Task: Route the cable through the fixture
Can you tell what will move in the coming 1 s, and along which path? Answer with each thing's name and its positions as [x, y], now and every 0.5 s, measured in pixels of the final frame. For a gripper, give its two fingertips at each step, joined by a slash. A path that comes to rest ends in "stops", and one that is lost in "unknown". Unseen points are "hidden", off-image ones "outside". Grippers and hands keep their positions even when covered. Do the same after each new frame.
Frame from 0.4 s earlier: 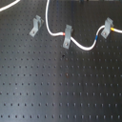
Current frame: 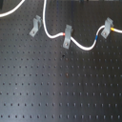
white cable with colored bands: [62, 34] [60, 34] [59, 35]
robot gripper: outside [36, 3]/[39, 3] [33, 10]/[36, 9]

